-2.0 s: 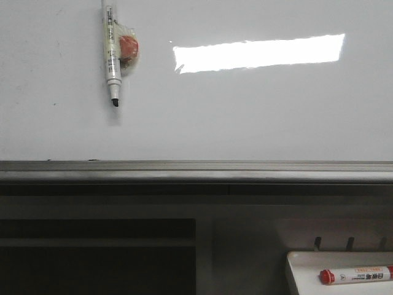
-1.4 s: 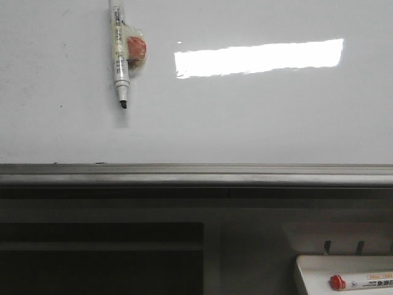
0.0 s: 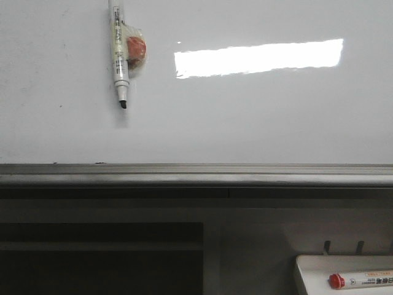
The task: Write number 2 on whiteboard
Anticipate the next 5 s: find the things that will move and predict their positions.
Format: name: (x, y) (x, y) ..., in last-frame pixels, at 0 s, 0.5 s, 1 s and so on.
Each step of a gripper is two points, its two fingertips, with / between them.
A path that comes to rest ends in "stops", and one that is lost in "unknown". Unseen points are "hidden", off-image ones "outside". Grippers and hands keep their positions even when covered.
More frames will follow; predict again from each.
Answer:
black-tipped white marker with taped red magnet: (122, 49) (120, 49) (123, 49) (122, 49) (124, 48) (82, 19) (43, 2) (26, 3) (26, 4) (32, 4) (33, 4)
black robot gripper: outside outside outside (134, 48)/(96, 63) (133, 72)/(110, 78) outside outside outside outside outside outside

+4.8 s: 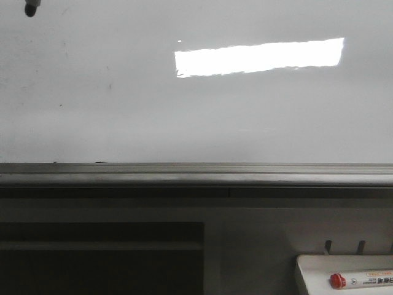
black-tipped white marker with taped red magnet: (33, 4) hidden hidden (141, 9) hidden (206, 15) (268, 12) (317, 10) hidden hidden hidden
black robot gripper: outside outside outside (136, 5)/(149, 7) outside (201, 10)/(219, 16) (263, 8)/(278, 10) (313, 6)/(325, 6) outside outside outside

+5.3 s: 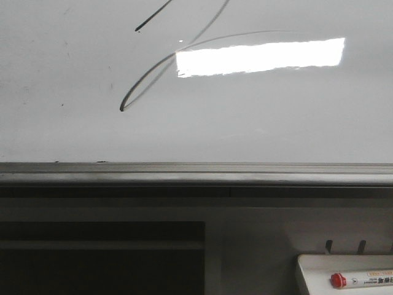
black-tipped white marker with taped red magnet: hidden hidden hidden (66, 6) (74, 7) stops
black robot gripper: outside outside outside (82, 20)/(62, 25) (89, 17)/(64, 23) (100, 9)/(49, 23) outside outside outside outside outside

